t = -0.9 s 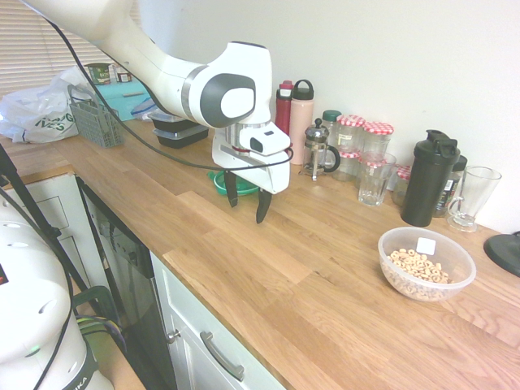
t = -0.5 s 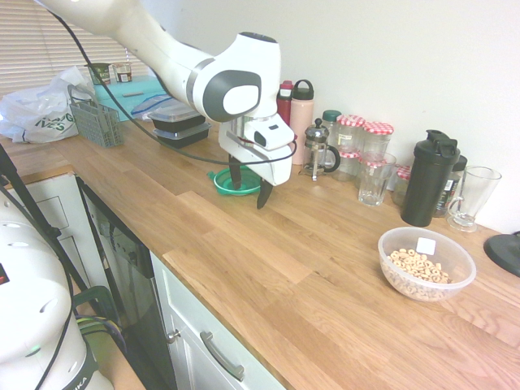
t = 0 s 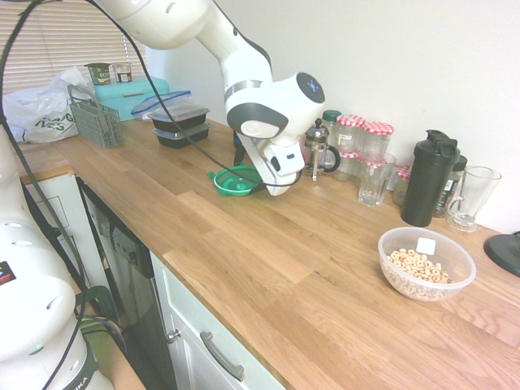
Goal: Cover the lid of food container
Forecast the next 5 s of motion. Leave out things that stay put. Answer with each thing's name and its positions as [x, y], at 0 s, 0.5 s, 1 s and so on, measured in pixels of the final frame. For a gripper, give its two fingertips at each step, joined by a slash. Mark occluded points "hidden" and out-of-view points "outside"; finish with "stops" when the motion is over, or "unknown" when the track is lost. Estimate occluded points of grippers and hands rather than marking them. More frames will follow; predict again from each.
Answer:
green plastic lid with white handle: [238, 180] [238, 180] [237, 180] [237, 179] [236, 177] [236, 172] [260, 158] [292, 148] [349, 147] [404, 158] [431, 185]
gripper: [252, 191]/[238, 166] [247, 195]/[237, 169] [243, 196]/[234, 169] [244, 194]/[236, 175] [244, 192]/[240, 183] [245, 183]/[245, 183] [270, 157]/[270, 157] [306, 133]/[306, 133] [346, 118]/[346, 118] [434, 122]/[433, 122] [479, 161]/[479, 161]

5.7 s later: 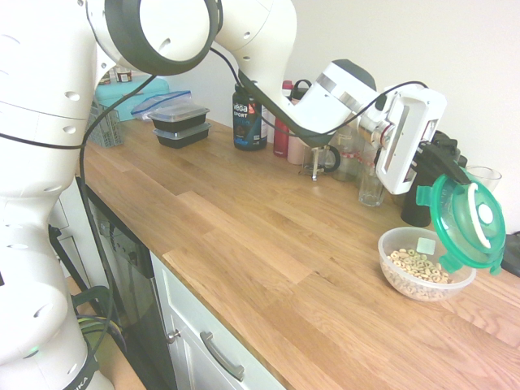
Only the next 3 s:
green plastic lid with white handle: [466, 221] [453, 235] [452, 237] [435, 236] [423, 239] [419, 245] [418, 247]
clear plastic bowl of cereal: [426, 263] [426, 263] [427, 263] [421, 257] [416, 257] stops
gripper: [457, 185]/[457, 185] [446, 199]/[446, 199] [444, 199]/[444, 200] [416, 206]/[413, 211] [401, 205]/[389, 219] [376, 200]/[353, 214] [313, 175]/[294, 172]

